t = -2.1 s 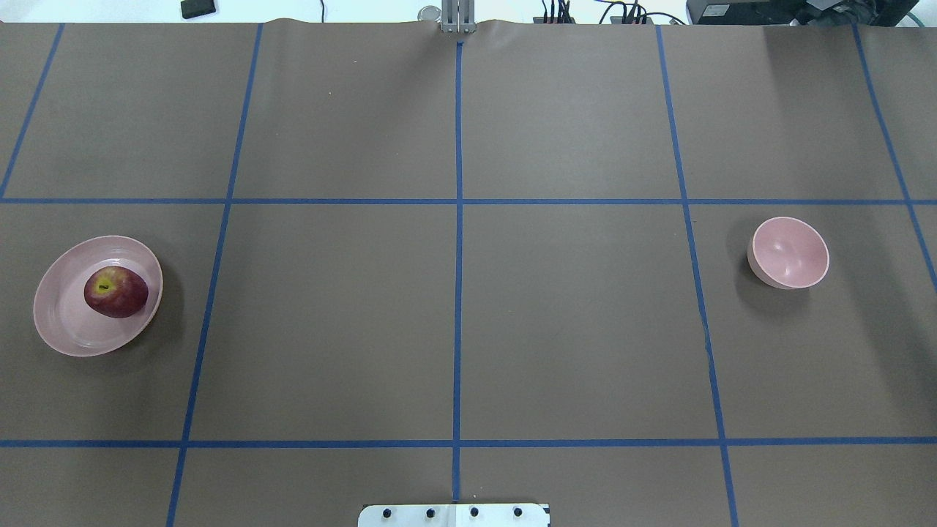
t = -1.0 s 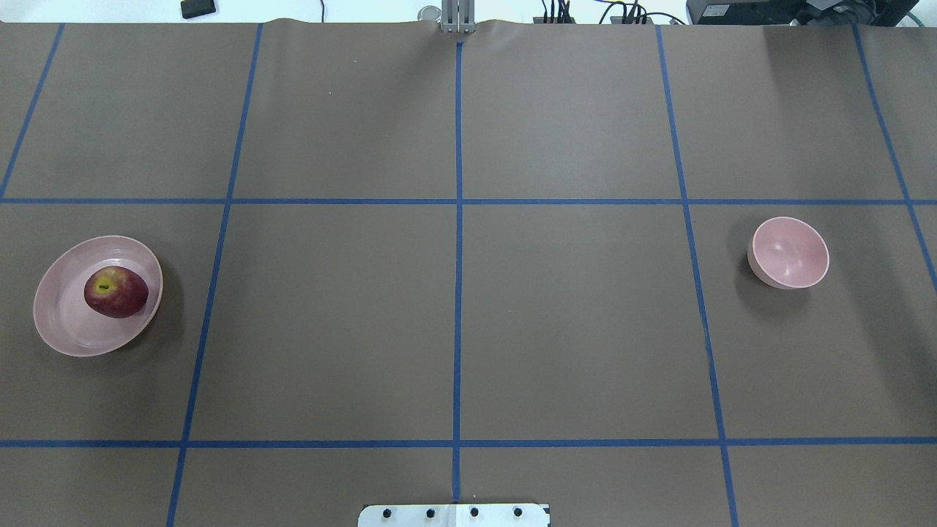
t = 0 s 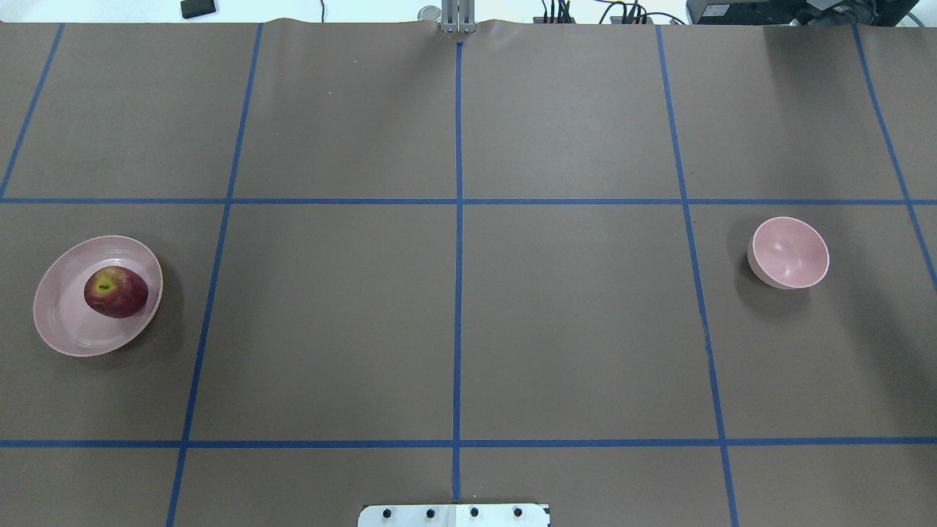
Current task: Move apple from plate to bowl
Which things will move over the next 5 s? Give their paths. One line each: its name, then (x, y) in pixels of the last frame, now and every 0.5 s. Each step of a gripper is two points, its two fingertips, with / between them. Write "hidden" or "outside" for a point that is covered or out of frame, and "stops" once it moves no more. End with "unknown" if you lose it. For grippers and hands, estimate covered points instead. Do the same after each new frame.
small pink bowl: (788, 253) (788, 253) (788, 253) (788, 253) (788, 253) (770, 243) (721, 215) (652, 174) (579, 152) (558, 152) (553, 154)
robot's left gripper: outside outside outside outside outside outside outside outside/(43, 174) (43, 208)/(100, 203) (76, 250)/(133, 245) (75, 270)/(133, 266)
robot's right gripper: outside (852, 191)/(901, 183) (793, 237)/(837, 228) (800, 250)/(844, 241) (799, 251)/(840, 244) (792, 244)/(799, 244) (752, 218)/(754, 218) (680, 177)/(682, 178) (612, 161)/(614, 162) (589, 161)/(591, 162) (586, 163)/(589, 163)

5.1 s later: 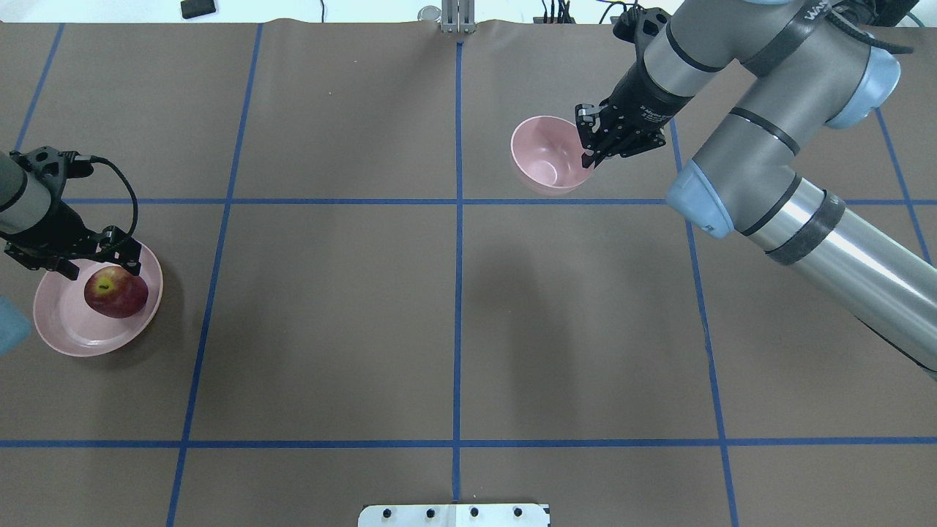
red apple: (116, 291) (116, 291) (103, 292) (101, 282) (135, 245) (152, 233) (195, 223) (299, 220) (414, 202) (439, 215) (447, 221)
small pink bowl: (552, 155) (548, 160) (537, 169) (517, 181) (474, 205) (448, 224) stops
robot's left gripper: (78, 274)/(136, 270) (86, 286)/(144, 283) (87, 298)/(139, 296) (72, 286)/(127, 282) (113, 245)/(172, 240) (127, 235)/(186, 230) (143, 228)/(202, 222) (276, 227)/(330, 214) (391, 211)/(440, 194) (416, 221)/(462, 206) (429, 228)/(473, 215)
robot's right gripper: (585, 164)/(587, 165) (582, 169)/(584, 169) (580, 170)/(582, 170) (556, 187)/(558, 188) (503, 208)/(505, 208) (484, 224)/(487, 224) (466, 206)/(497, 207) (517, 159)/(570, 166) (616, 153)/(670, 154) (679, 157)/(734, 158) (703, 146)/(759, 148)

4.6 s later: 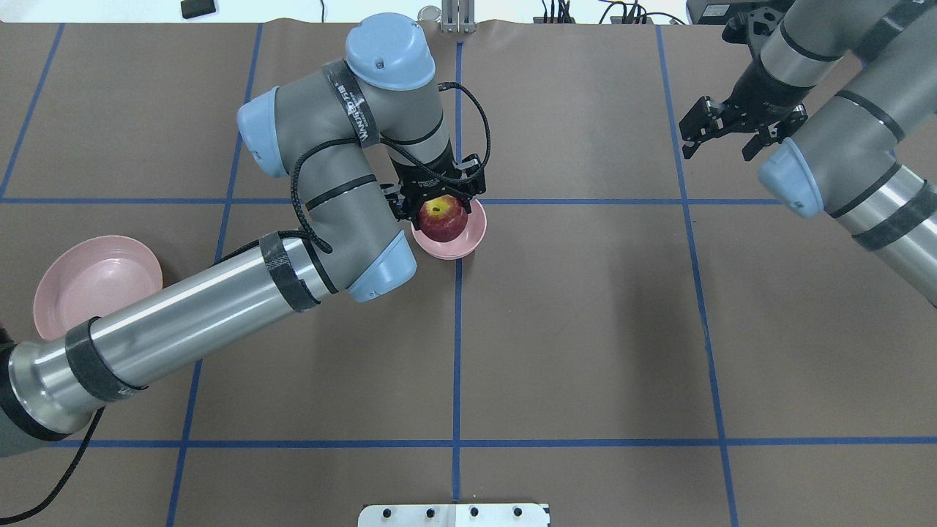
robot's left gripper: (419, 224)/(464, 209) (430, 228)/(474, 215) (429, 229)/(471, 216) (421, 225)/(473, 210) (352, 199)/(409, 190) (184, 175)/(251, 177) outside/(23, 135) outside outside outside outside
robot's right gripper: (686, 155)/(741, 157) (705, 144)/(761, 147) (718, 137)/(776, 140) (752, 134)/(810, 135) (862, 144)/(921, 138) outside outside outside outside outside outside

